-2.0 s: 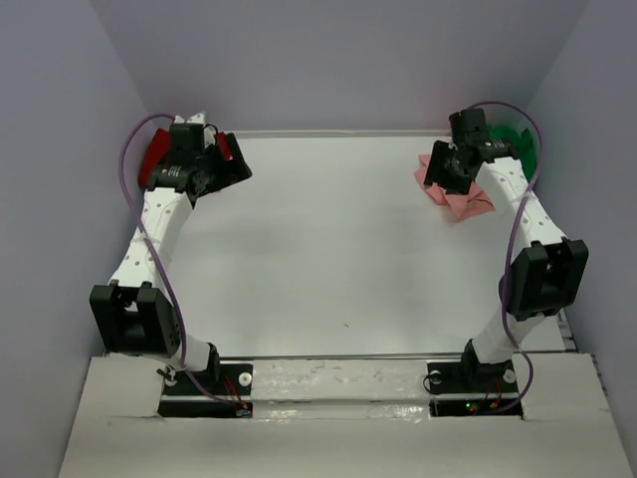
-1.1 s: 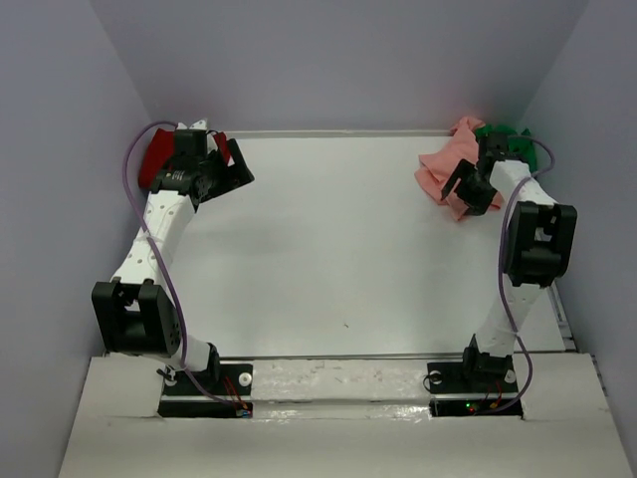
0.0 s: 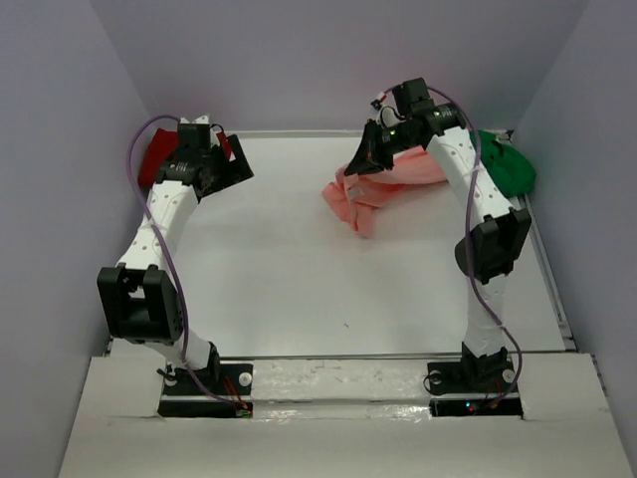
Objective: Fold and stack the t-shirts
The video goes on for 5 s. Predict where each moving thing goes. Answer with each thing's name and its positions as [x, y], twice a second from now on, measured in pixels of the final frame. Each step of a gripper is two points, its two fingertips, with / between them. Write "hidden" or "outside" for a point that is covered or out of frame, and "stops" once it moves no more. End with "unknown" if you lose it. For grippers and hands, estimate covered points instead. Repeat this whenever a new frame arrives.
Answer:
pink t-shirt: [383, 184] [360, 198] [366, 222] [363, 232] [363, 231] [363, 229] [359, 232] [333, 238] [311, 238] [304, 234] [301, 234]
green t-shirt: [497, 162] [462, 182] [463, 184] [466, 183] [466, 182] [466, 182] [466, 179] [464, 175] [463, 175] [463, 175] [474, 168]
left gripper: [253, 175]/[215, 190] [253, 176]/[215, 191] [262, 180]/[221, 195] [284, 194]/[240, 205] [308, 218]/[267, 219] [333, 241]/[294, 233] [335, 257]/[299, 244] [300, 267]/[262, 259] [274, 264]/[236, 261] [262, 255]/[224, 256] [256, 252]/[219, 255]
right gripper: [345, 173]/[349, 175] [370, 153]/[373, 156] [378, 172]/[388, 179] [384, 174]/[402, 186] [408, 171]/[422, 182] [432, 168]/[442, 178] [449, 160]/[456, 169] [460, 140]/[470, 149] [445, 162]/[456, 167] [442, 183]/[449, 190] [447, 174]/[454, 181]

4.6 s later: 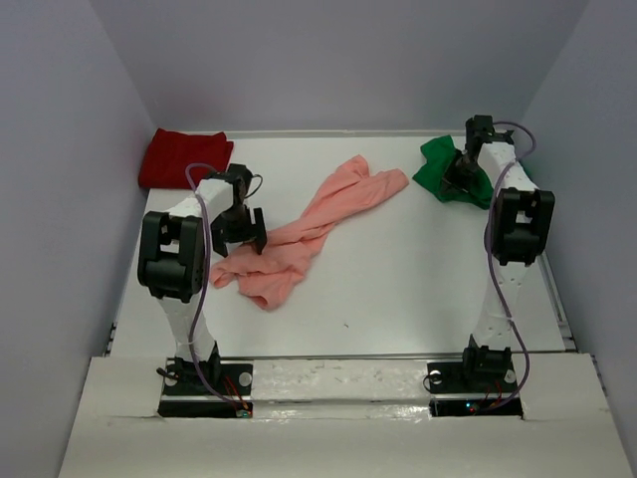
pink t-shirt: [304, 234] [301, 233] [299, 233] [299, 233] [299, 233] [299, 233] [295, 237] [293, 243] [307, 245] stops
green t-shirt: [464, 175] [476, 166] [485, 160] stops
left gripper: [260, 254]/[222, 256] [255, 251]/[218, 255] [253, 248]/[217, 254] [255, 245]/[219, 253] [260, 240]/[226, 248] [274, 244]/[242, 250] [280, 254]/[250, 259] [294, 262]/[263, 267] [327, 262]/[297, 262] [330, 244]/[298, 242] [319, 221]/[287, 222]
right gripper: [442, 183]/[449, 190] [448, 172]/[455, 179] [452, 149]/[461, 157] [448, 101]/[467, 115] [370, 143]/[389, 150] [355, 206]/[364, 207] [351, 213]/[357, 212] [343, 200]/[348, 200] [322, 199]/[328, 201] [330, 201]/[340, 202] [335, 217]/[354, 218]

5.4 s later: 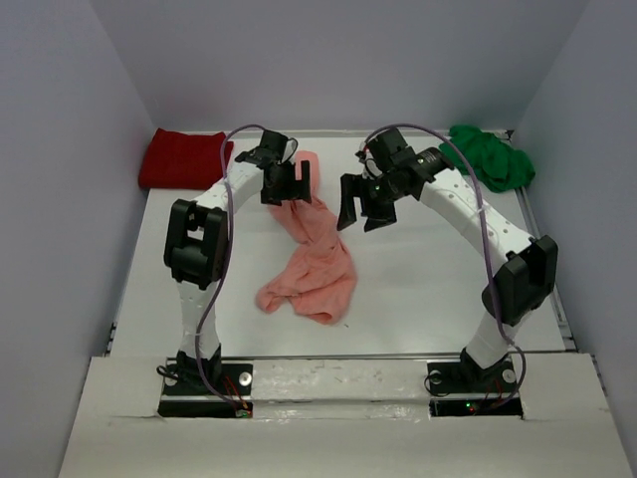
pink t-shirt: [308, 246] [306, 244] [306, 244] [306, 244] [306, 244] [302, 245] [304, 246] [313, 246] [320, 243] [317, 229] [315, 231]
left gripper: [310, 203]/[278, 205] [315, 191]/[283, 193] [310, 186]/[279, 190] [305, 185]/[276, 189] [303, 186]/[275, 191] [292, 189]/[277, 191] [271, 196]/[266, 197] [241, 216]/[236, 217] [238, 229]/[233, 230] [234, 228]/[228, 230] [237, 224]/[222, 229]
right gripper: [338, 229]/[365, 231] [327, 269]/[351, 293] [289, 267]/[321, 289] [274, 279]/[308, 298] [269, 289]/[301, 306] [293, 286]/[302, 290] [318, 257]/[324, 261] [370, 214]/[376, 216] [400, 211]/[408, 213] [384, 176]/[399, 180] [360, 200]/[376, 202]

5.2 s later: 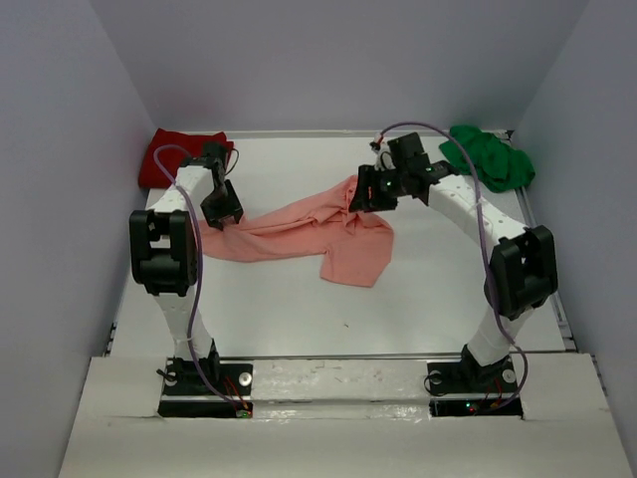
pink t-shirt: [315, 232] [315, 232] [315, 232] [315, 232] [315, 232] [315, 232] [315, 230] [316, 226] [319, 220] [326, 212] [332, 208]
left gripper: [238, 222]/[220, 229] [239, 222]/[220, 229] [240, 221]/[220, 229] [241, 220]/[220, 228] [241, 218]/[220, 226] [241, 215]/[220, 223] [241, 214]/[219, 222] [241, 214]/[217, 223] [242, 214]/[216, 224] [240, 212]/[213, 222] [234, 208]/[206, 219]
right gripper: [350, 210]/[367, 211] [351, 227]/[367, 226] [351, 244]/[366, 242] [351, 247]/[366, 244] [350, 240]/[363, 237] [347, 235]/[357, 234] [349, 215]/[353, 216] [352, 173]/[356, 175] [362, 134]/[365, 137] [383, 123]/[386, 126] [395, 121]/[398, 124]

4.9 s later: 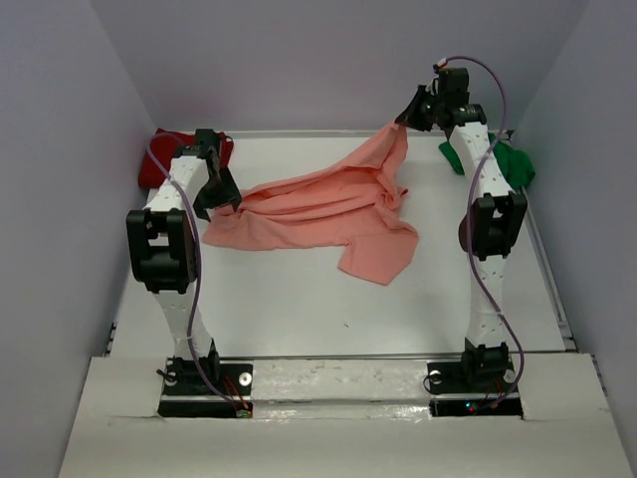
pink t-shirt: [332, 208] [332, 208] [332, 208] [332, 208] [332, 208] [332, 208] [332, 203] [332, 197] [333, 203] [332, 251] [333, 318]
left gripper: [237, 210]/[209, 220] [220, 198]/[196, 214] [215, 187]/[198, 203] [221, 192]/[208, 206] [218, 192]/[211, 201] [216, 196]/[213, 199] [210, 178]/[207, 181] [204, 158]/[201, 161] [202, 167]/[200, 170] [174, 207]/[176, 210] [116, 224]/[124, 227]
right gripper: [395, 121]/[398, 123] [395, 122]/[398, 125] [395, 124]/[398, 127] [395, 124]/[398, 127] [395, 124]/[398, 127] [395, 124]/[398, 127] [401, 115]/[404, 119] [408, 106]/[411, 109] [422, 129]/[425, 133] [459, 220]/[462, 224] [509, 270]/[512, 275]

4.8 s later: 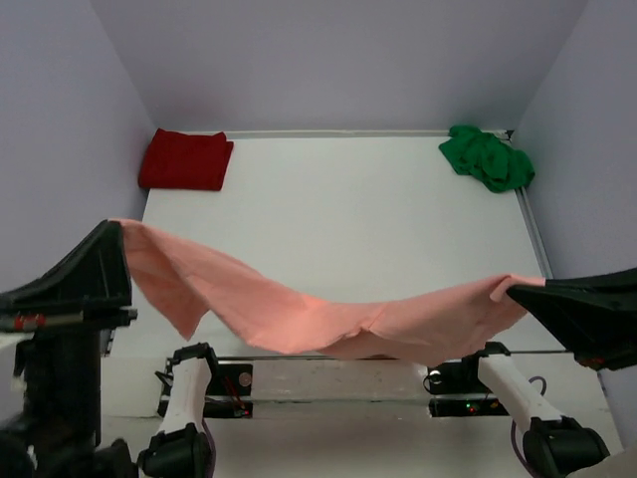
pink t-shirt: [323, 311] [352, 334] [360, 330] [358, 315] [350, 307] [333, 290] [328, 270] [326, 263] stops
left gripper: [111, 220]/[120, 223] [126, 231]/[131, 234] [173, 242]/[174, 247] [210, 238]/[210, 243] [225, 207]/[223, 211] [213, 194]/[211, 199] [201, 181]/[199, 186] [203, 175]/[197, 183] [208, 164]/[186, 188] [197, 155]/[170, 182] [208, 187]/[180, 209]
right gripper: [508, 288]/[511, 294] [513, 232]/[516, 238] [477, 208]/[480, 213] [435, 183]/[438, 187] [416, 164]/[419, 168] [400, 151]/[403, 155] [393, 148]/[396, 151] [392, 142]/[397, 147] [388, 140]/[401, 150] [400, 159]/[415, 167] [410, 193]/[425, 202]

